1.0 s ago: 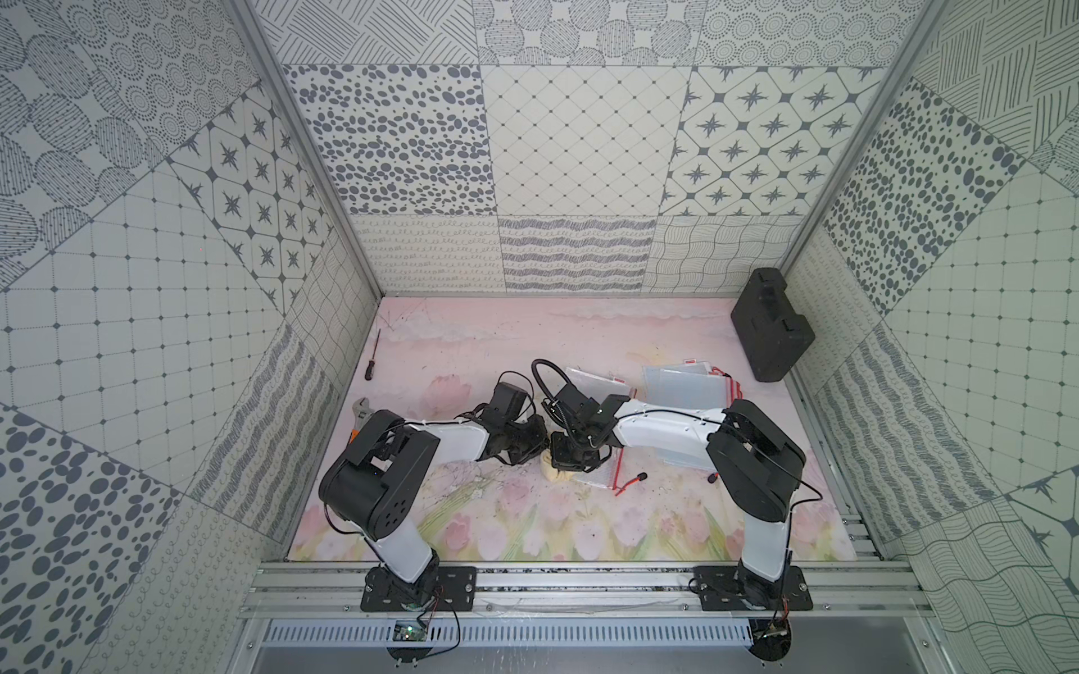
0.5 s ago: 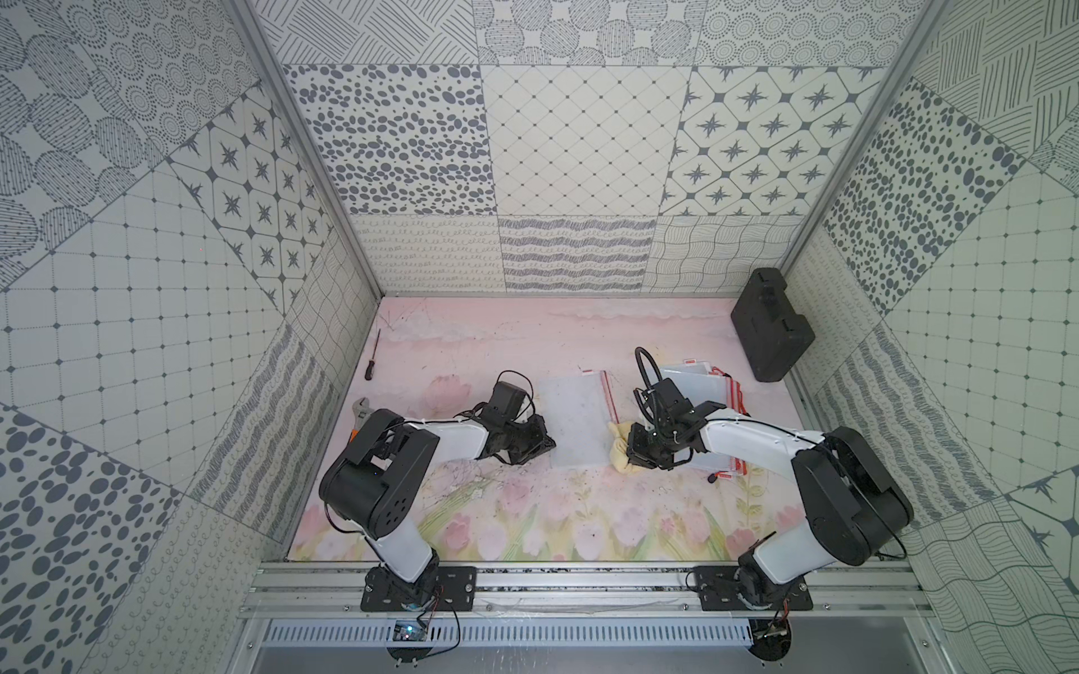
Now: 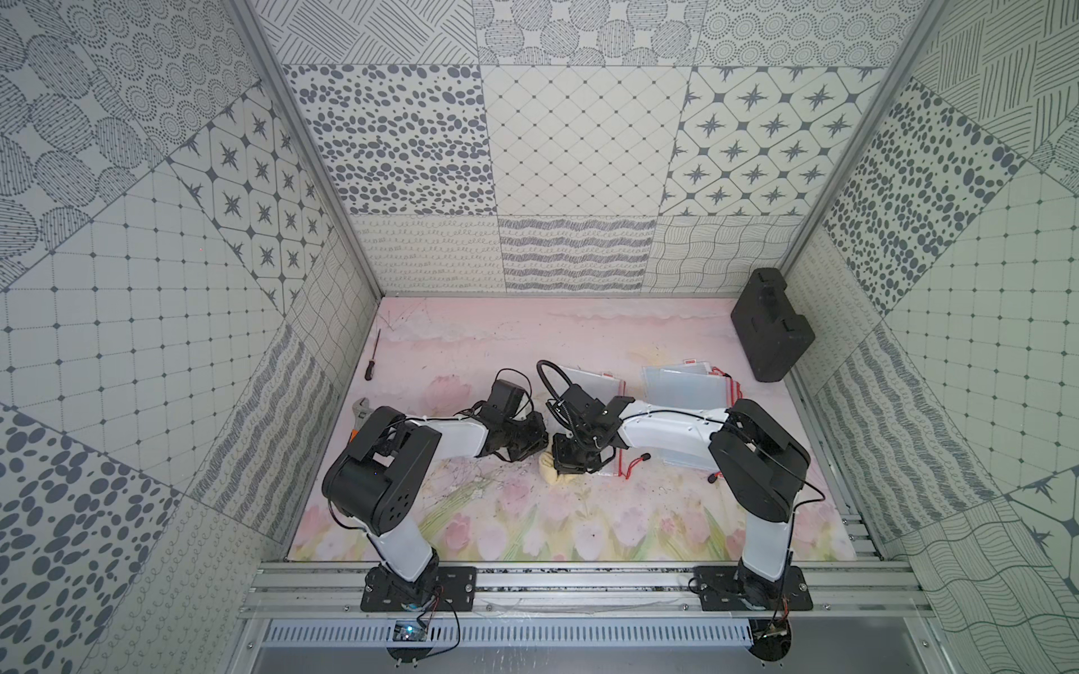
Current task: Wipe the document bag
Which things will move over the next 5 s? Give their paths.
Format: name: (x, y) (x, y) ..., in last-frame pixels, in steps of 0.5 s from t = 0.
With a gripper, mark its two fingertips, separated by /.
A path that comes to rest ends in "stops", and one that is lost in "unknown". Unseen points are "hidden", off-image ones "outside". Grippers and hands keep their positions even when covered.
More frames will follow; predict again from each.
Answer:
yellow cloth: (558, 465) (636, 453) (703, 364) (712, 375) (720, 386) (692, 391) (591, 387) (576, 397) stops
translucent document bag with red zipper: (585, 423) (575, 411) (600, 367) (637, 389) (673, 410) (695, 423) stops
robot's left gripper: (552, 441)/(552, 441) (548, 432)/(548, 432) (596, 368)/(596, 368) (690, 356)/(690, 356) (677, 418)/(677, 418) (611, 399)/(646, 399) (477, 399)/(516, 385) (449, 417)/(489, 399) (416, 389)/(460, 373) (411, 404)/(453, 398) (415, 410)/(454, 405)
robot's right gripper: (557, 471)/(559, 471) (634, 466)/(635, 467) (689, 382)/(691, 382) (771, 404)/(773, 406) (750, 411)/(753, 412) (699, 407)/(701, 408) (589, 405)/(591, 406) (562, 400)/(592, 402) (635, 339)/(675, 347) (711, 397)/(756, 406) (695, 393)/(735, 397)

